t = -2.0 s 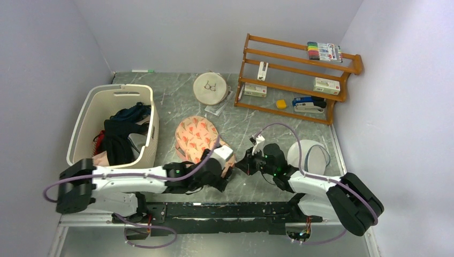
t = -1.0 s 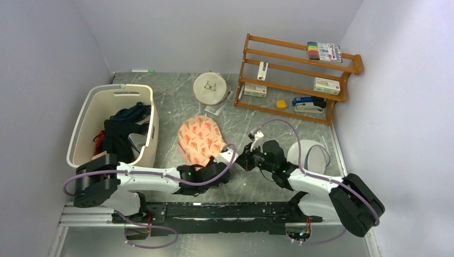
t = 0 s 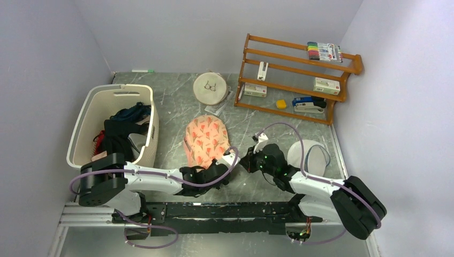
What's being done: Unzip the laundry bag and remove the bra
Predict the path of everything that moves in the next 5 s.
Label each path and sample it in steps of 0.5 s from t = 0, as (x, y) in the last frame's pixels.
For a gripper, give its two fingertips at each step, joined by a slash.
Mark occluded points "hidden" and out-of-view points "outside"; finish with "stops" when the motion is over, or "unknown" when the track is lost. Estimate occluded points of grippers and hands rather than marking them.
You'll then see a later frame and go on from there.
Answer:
peach floral mesh laundry bag: (209, 148) (210, 147) (211, 147) (211, 147) (211, 147) (211, 146) (211, 145) (215, 145) (222, 146) (229, 148) (231, 148)
robot's left gripper: (222, 172)/(223, 173) (209, 165)/(224, 176) (184, 142)/(202, 146) (185, 151)/(201, 151) (187, 140)/(200, 139) (193, 136)/(196, 136) (206, 123)/(206, 123) (237, 121)/(237, 121) (260, 130)/(260, 130) (256, 130)/(266, 133) (211, 152)/(223, 157)
robot's right gripper: (239, 160)/(240, 160) (240, 151)/(243, 149) (242, 145)/(255, 142) (246, 142)/(259, 138) (250, 142)/(263, 138) (250, 142)/(264, 138) (252, 142)/(266, 138) (257, 141)/(270, 137) (267, 137)/(281, 136) stops

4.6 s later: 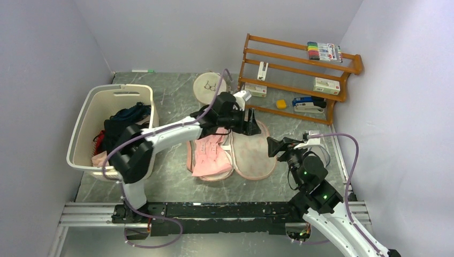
pink bra: (211, 149) (211, 149) (211, 148) (212, 147) (209, 142) (190, 123) (155, 93) (119, 108) (110, 121) (110, 122) (112, 127)
robot's left gripper: (250, 129)/(261, 133) (202, 160)/(214, 163) (189, 176)/(203, 173) (197, 174)/(201, 172) (197, 161)/(197, 161) (178, 101)/(178, 101) (136, 64)/(136, 64) (113, 95)/(113, 95) (123, 128)/(123, 128) (118, 135)/(140, 128) (119, 126)/(141, 120)
robot's right gripper: (269, 137)/(284, 137) (266, 138)/(281, 138) (264, 139)/(279, 138) (264, 138)/(279, 138) (264, 138)/(279, 138) (263, 138)/(278, 138) (262, 139)/(278, 138) (262, 139)/(277, 137) (260, 139)/(275, 138) (256, 141)/(271, 140) (250, 146)/(265, 146)

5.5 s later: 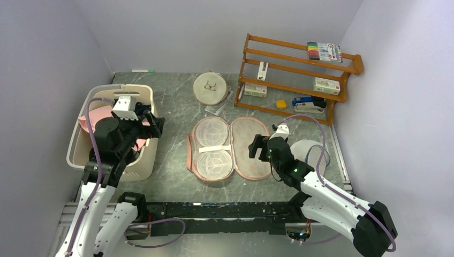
peach floral mesh laundry bag: (232, 148) (232, 148) (232, 148) (232, 148) (228, 149) (221, 150) (213, 150) stops
robot's left gripper: (144, 117)/(164, 118) (171, 84)/(184, 87) (189, 91)/(196, 99) (193, 95)/(199, 102) (193, 95)/(199, 103) (191, 93)/(198, 102) (185, 91)/(195, 100) (185, 91)/(195, 100) (186, 92)/(196, 100) (186, 96)/(197, 102) (165, 88)/(186, 95)
robot's right gripper: (250, 146)/(268, 147) (260, 134)/(278, 139) (263, 142)/(275, 144) (268, 142)/(270, 142) (267, 126)/(268, 126) (227, 123)/(227, 123) (193, 144)/(194, 144) (190, 149)/(190, 149) (200, 142)/(208, 139) (256, 130)/(274, 131) (274, 107)/(296, 108)

